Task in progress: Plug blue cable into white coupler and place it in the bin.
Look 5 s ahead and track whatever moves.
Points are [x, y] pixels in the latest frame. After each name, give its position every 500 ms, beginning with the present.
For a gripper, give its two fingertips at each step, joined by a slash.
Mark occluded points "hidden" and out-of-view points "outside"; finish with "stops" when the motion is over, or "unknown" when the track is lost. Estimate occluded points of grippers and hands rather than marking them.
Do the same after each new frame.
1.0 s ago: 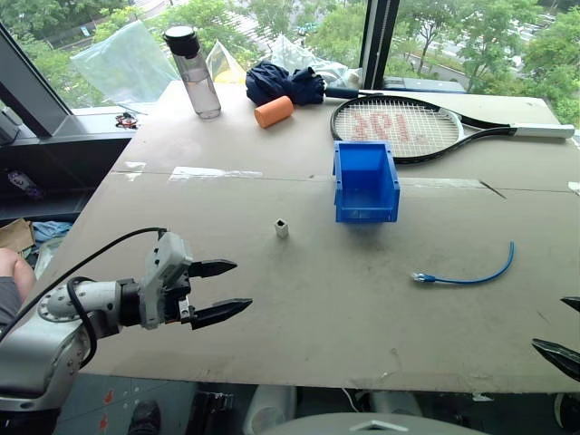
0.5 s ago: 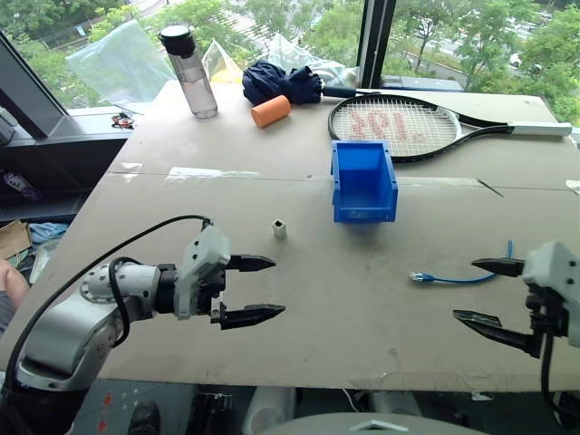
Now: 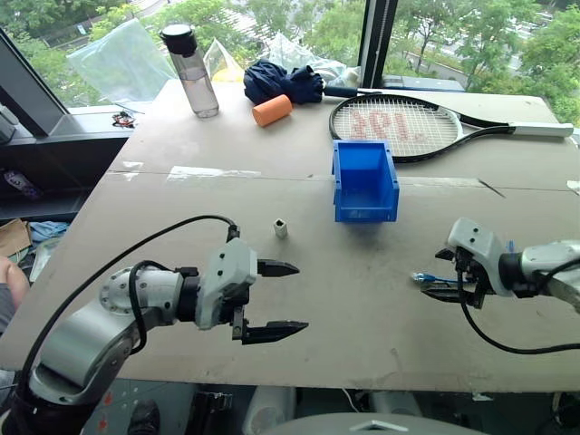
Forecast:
blue network cable: [469, 275] [459, 269] [406, 267] [403, 270] [406, 261] [405, 239] [401, 222] [408, 218] [414, 211] [416, 208] [418, 207]
left gripper: [300, 270]/[309, 324] [301, 269]/[314, 321] [302, 255]/[314, 298] [336, 251]/[344, 285] [353, 256]/[356, 271] [357, 253]/[357, 256] [354, 242]/[353, 245] [357, 240]/[356, 243] [361, 239]/[361, 242] [321, 226]/[331, 237] [271, 210]/[294, 228]
right gripper: [434, 256]/[420, 290] [412, 269]/[413, 275] [379, 269]/[374, 290] [420, 281]/[402, 325] [424, 288]/[398, 324] [389, 265]/[367, 284] [363, 236]/[353, 245] [361, 233]/[355, 239] [361, 228]/[358, 233] stops

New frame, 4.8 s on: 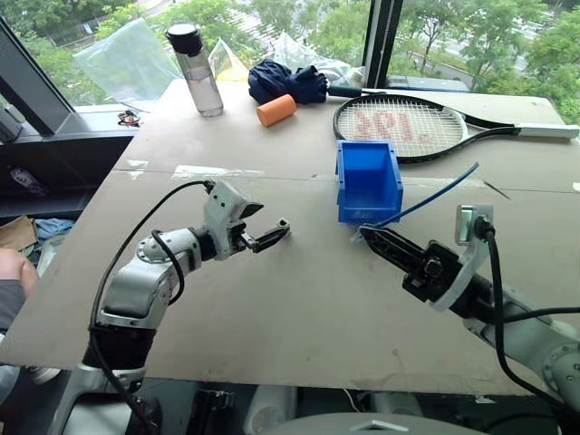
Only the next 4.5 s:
blue network cable: [417, 207] [420, 208] [408, 190] [365, 188] [353, 193] [343, 198] [333, 200] [323, 201] [350, 186] [372, 166]
white coupler: [281, 228] [281, 228] [310, 250] [320, 262] [319, 262] [318, 263] [320, 266] [322, 270] [344, 242] [365, 209]
left gripper: [265, 206]/[291, 227] [280, 217]/[298, 229] [320, 246]/[326, 258] [330, 261]/[332, 275] [328, 262]/[331, 276] [327, 263]/[330, 276] [329, 265]/[332, 278] [330, 267]/[334, 280] [318, 235]/[332, 267] [301, 226]/[325, 254]
right gripper: [362, 225]/[360, 229] [364, 227]/[362, 232] [348, 234]/[343, 242] [327, 241]/[323, 249] [323, 246]/[319, 255] [319, 250]/[316, 259] [318, 253]/[315, 262] [317, 256]/[314, 265] [350, 216]/[339, 229] [385, 166]/[363, 185]

